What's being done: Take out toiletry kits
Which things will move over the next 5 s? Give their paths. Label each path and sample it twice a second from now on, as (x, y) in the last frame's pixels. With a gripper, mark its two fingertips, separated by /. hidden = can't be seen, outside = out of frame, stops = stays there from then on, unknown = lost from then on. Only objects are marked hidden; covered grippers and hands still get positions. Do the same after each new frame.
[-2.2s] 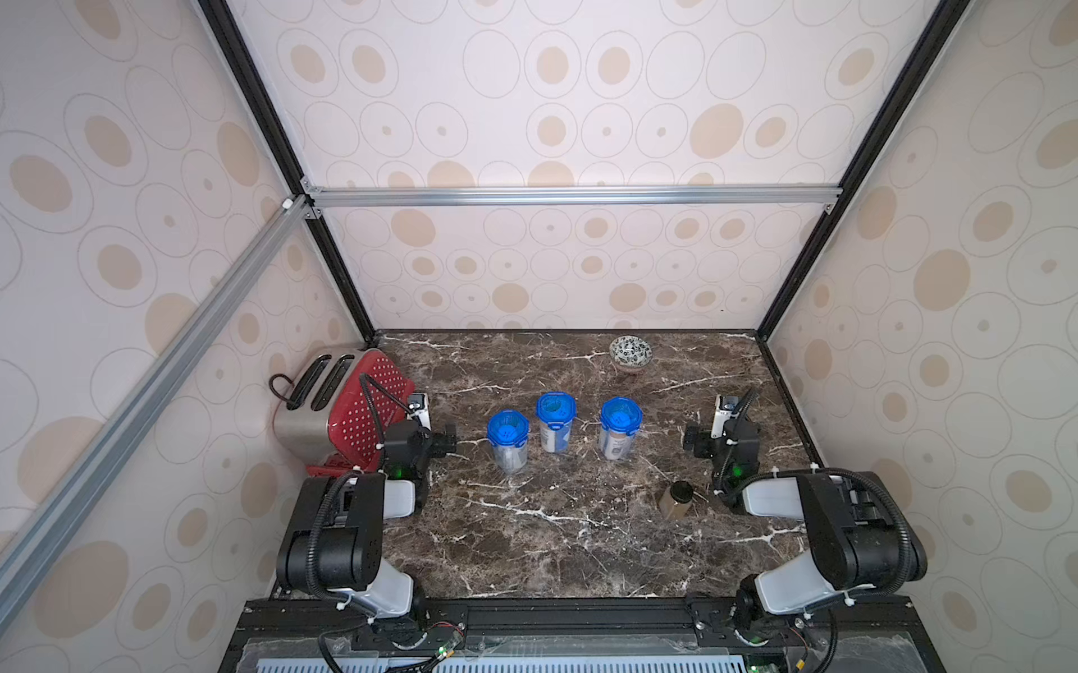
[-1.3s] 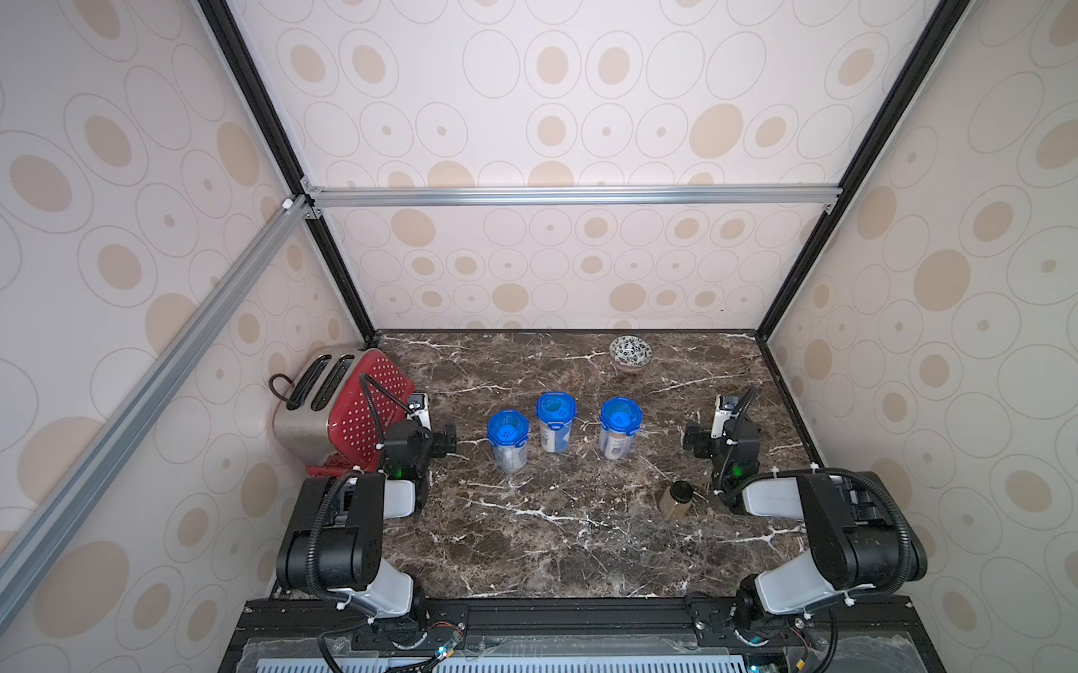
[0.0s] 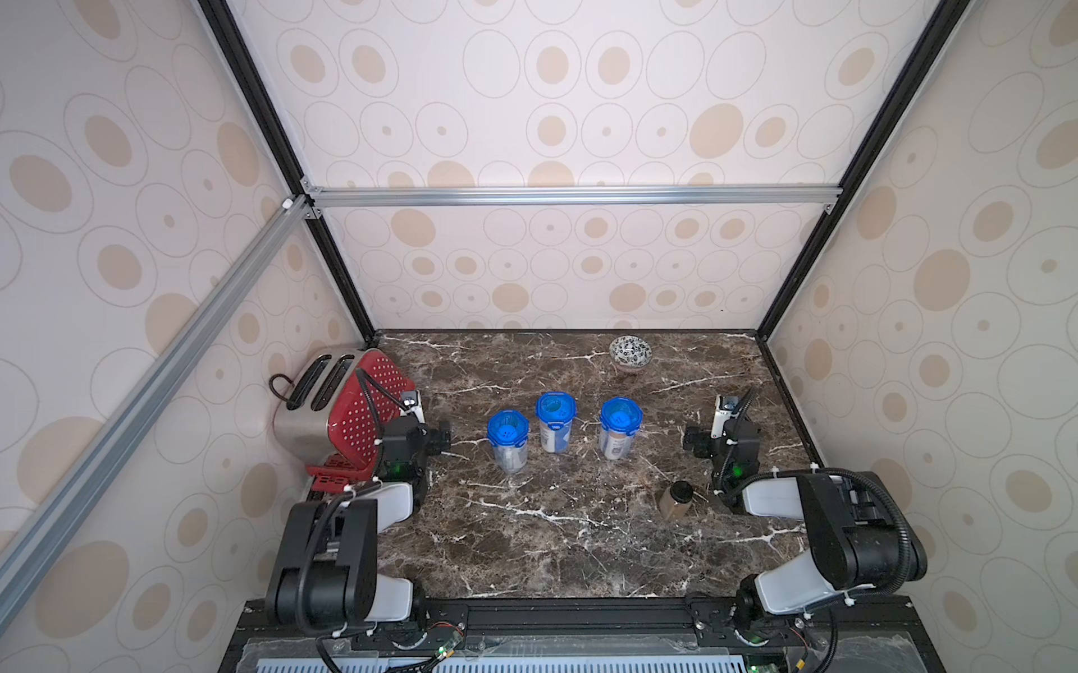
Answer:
clear container with blue lid: (618, 427) (618, 427) (618, 427) (618, 427) (618, 427) (618, 427) (618, 427) (618, 427) (613, 434) (594, 475) (583, 475)
robot's left gripper: (402, 420)/(443, 416) (376, 409)/(417, 389) (391, 399)/(433, 381) (394, 454)/(440, 441) (400, 454)/(444, 442) stops
robot's right gripper: (689, 422)/(729, 424) (708, 398)/(752, 406) (699, 396)/(737, 402) (622, 414)/(659, 400) (617, 424)/(639, 393) (610, 425)/(619, 391) (612, 433)/(619, 400) (614, 436)/(621, 405) (609, 441)/(617, 411) (588, 483)/(599, 449) (575, 486)/(588, 452)

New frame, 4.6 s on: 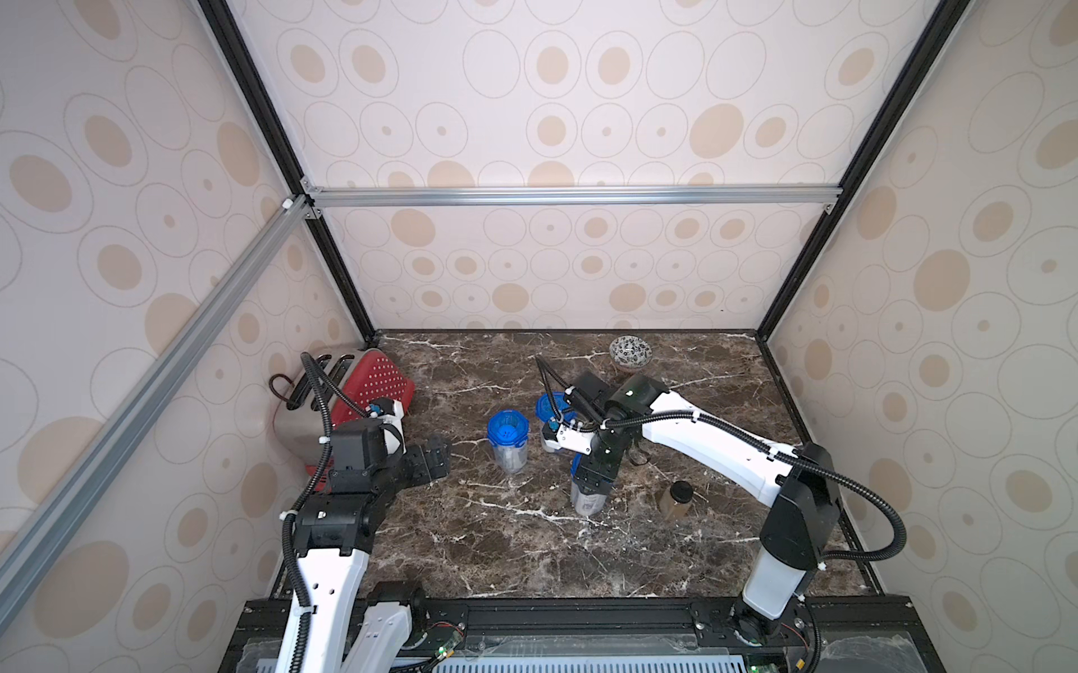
clear container with blue lid: (590, 485) (581, 473) stops
robot's left gripper: (406, 455)/(450, 444) (408, 455)/(451, 444) (408, 456)/(451, 444) (415, 454)/(457, 443) (466, 444)/(500, 442) (469, 442)/(503, 440) (468, 442)/(502, 440) (519, 438)/(543, 440) (594, 441)/(598, 440) (601, 441)/(602, 441) (582, 439)/(582, 439)
robot's right gripper: (585, 489)/(596, 455) (573, 483)/(586, 449) (569, 482)/(584, 444) (569, 464)/(589, 426) (598, 495)/(622, 470) (577, 504)/(597, 483) (565, 506)/(584, 485) (581, 503)/(600, 480) (601, 489)/(622, 472) stops

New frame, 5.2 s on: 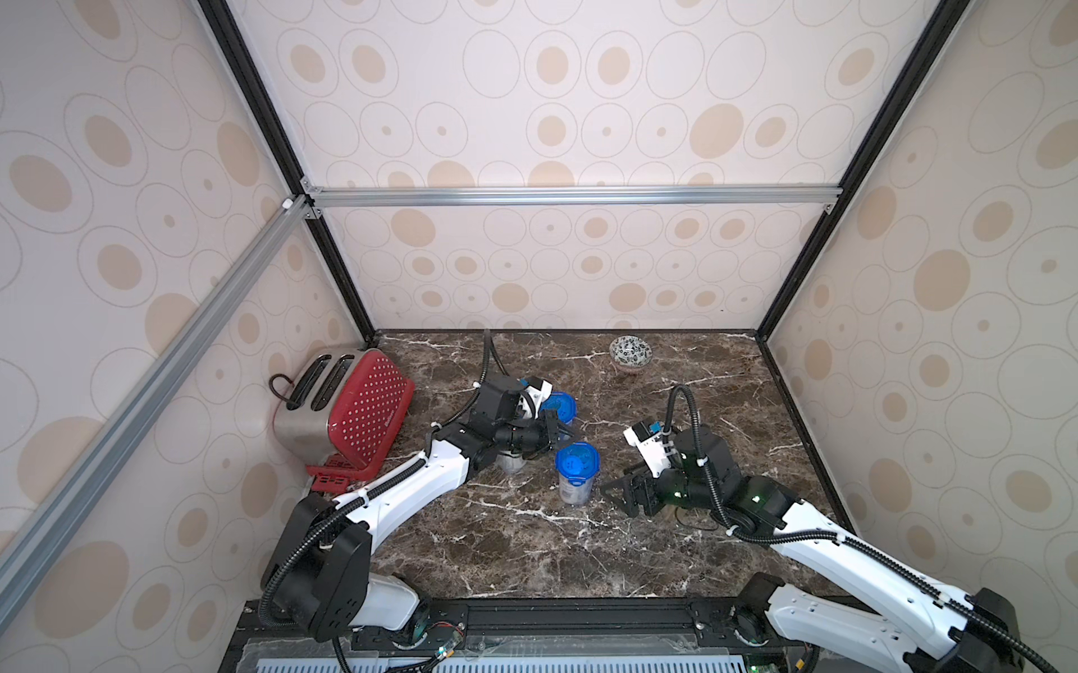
robot's left gripper: (580, 438)/(580, 437) (593, 453)/(593, 452) (596, 457)/(596, 457) (598, 458)/(598, 458) (599, 458)/(599, 458) (599, 459)/(599, 458) (591, 457)/(600, 452) (567, 441)/(587, 438) (562, 445)/(582, 442) (564, 446)/(583, 443) (591, 444)/(601, 442)
robot's right gripper: (602, 488)/(624, 473) (602, 489)/(624, 473) (602, 489)/(624, 473) (593, 489)/(612, 478) (580, 500)/(598, 490) (587, 497)/(607, 488) (603, 488)/(623, 478) (598, 483)/(615, 472) (597, 470)/(614, 461) (603, 464)/(620, 456) (611, 466)/(628, 456)

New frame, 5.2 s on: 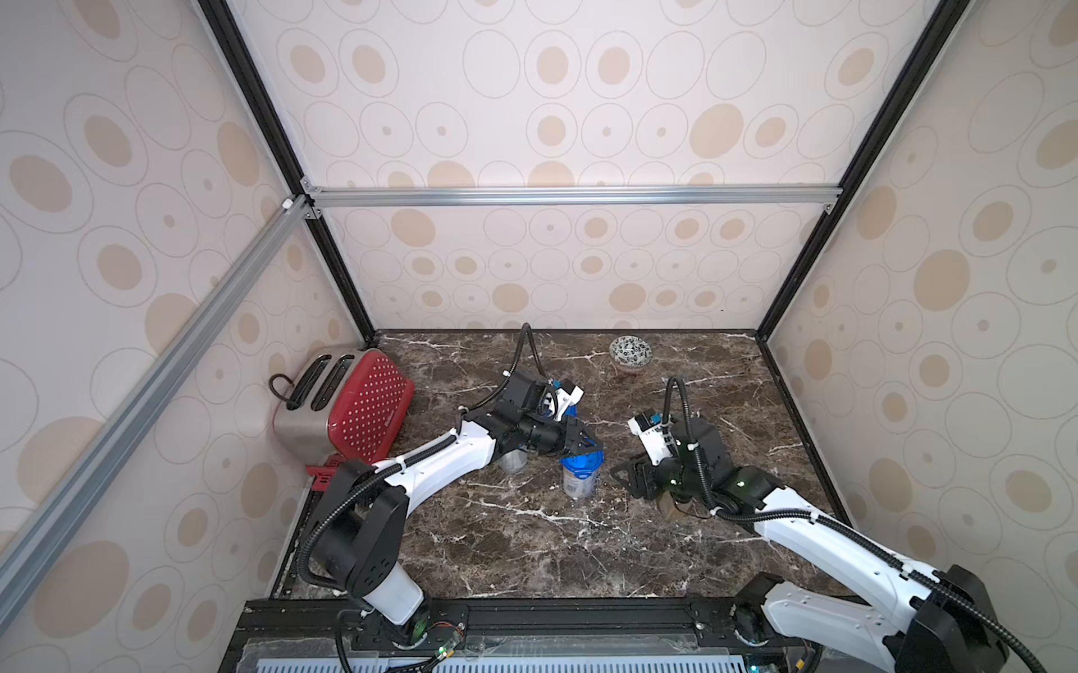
robot's right gripper: (612, 471)/(630, 461) (613, 476)/(631, 466) (607, 475)/(622, 466) (597, 477)/(609, 469) (581, 486)/(593, 479) (573, 487)/(584, 481) (568, 488)/(578, 482) (569, 493)/(578, 483) (567, 499)/(575, 485) (565, 502)/(571, 485) (572, 516)/(577, 490)

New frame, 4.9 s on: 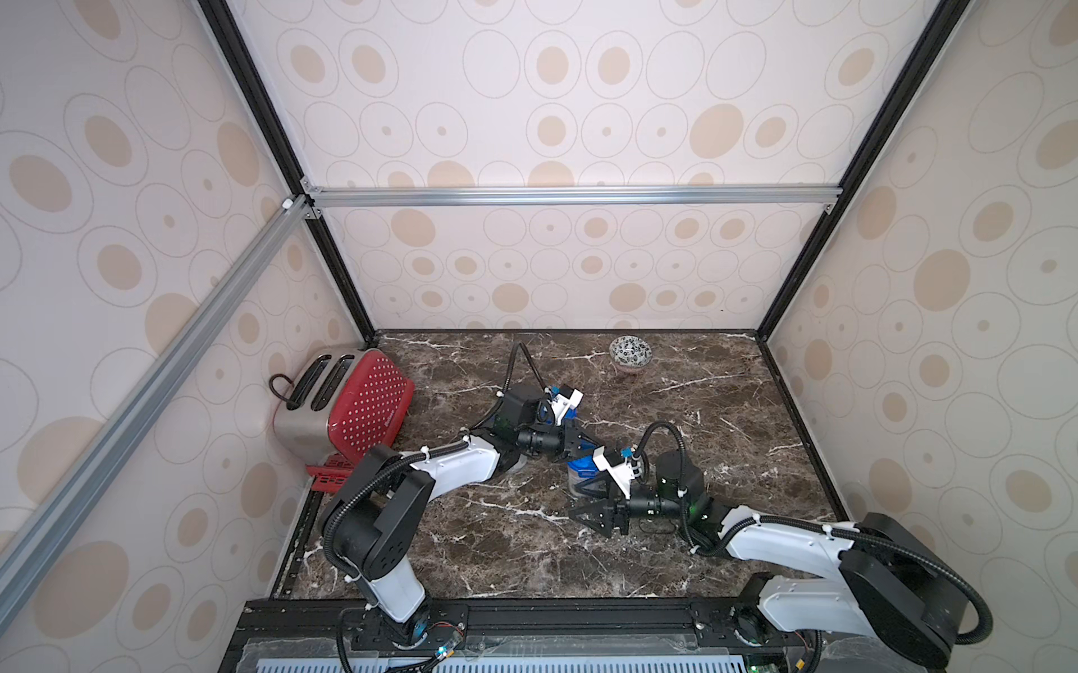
robot's left gripper: (604, 449)/(604, 449) (600, 451)/(602, 450) (563, 447)/(579, 445) (559, 479)/(572, 478) (568, 476)/(577, 475) (563, 477)/(571, 476) (557, 475)/(566, 474) (551, 476)/(562, 475) (549, 474)/(561, 473) (546, 473)/(560, 473) (530, 474)/(545, 474)
robot's right gripper: (570, 514)/(575, 490) (577, 523)/(584, 496) (589, 498)/(601, 474) (590, 455)/(608, 443) (588, 457)/(605, 446) (594, 473)/(609, 462) (593, 484)/(605, 474) (588, 494)/(598, 483) stops

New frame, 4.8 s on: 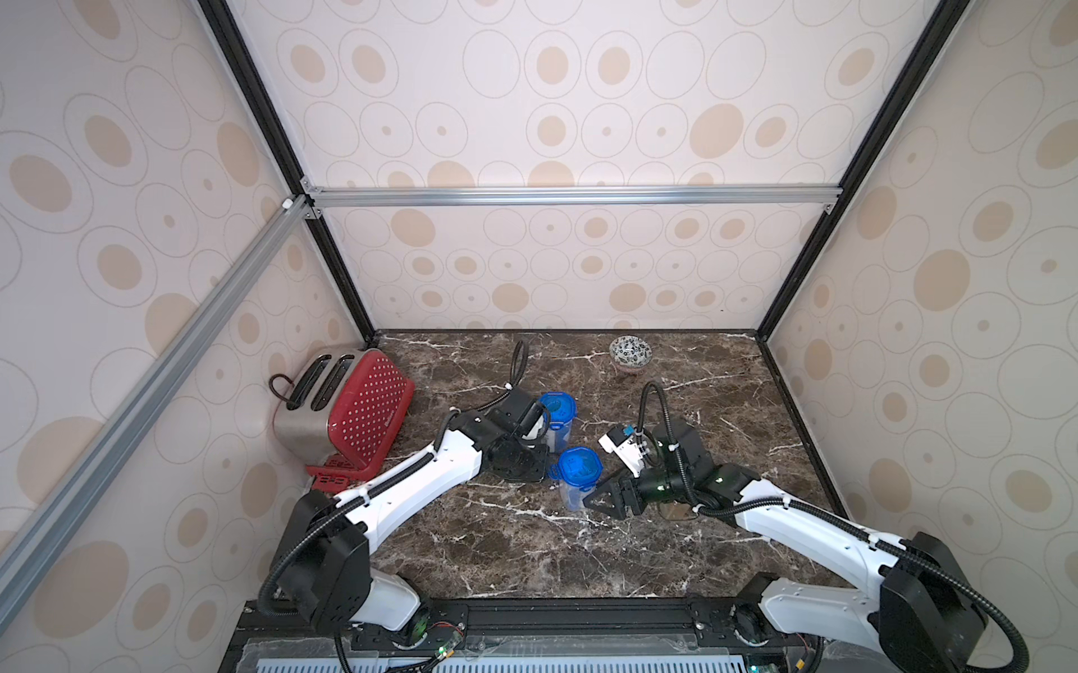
robot's left gripper: (537, 476)/(551, 475) (545, 466)/(557, 466) (567, 456)/(577, 455) (592, 463)/(594, 463) stops
robot's right gripper: (585, 502)/(597, 488) (583, 504)/(594, 490) (579, 508)/(588, 495) (585, 517)/(594, 504) (585, 517)/(594, 504) (585, 517)/(594, 504) (584, 516)/(593, 503) (579, 512)/(589, 500) (571, 510)/(581, 498) stops

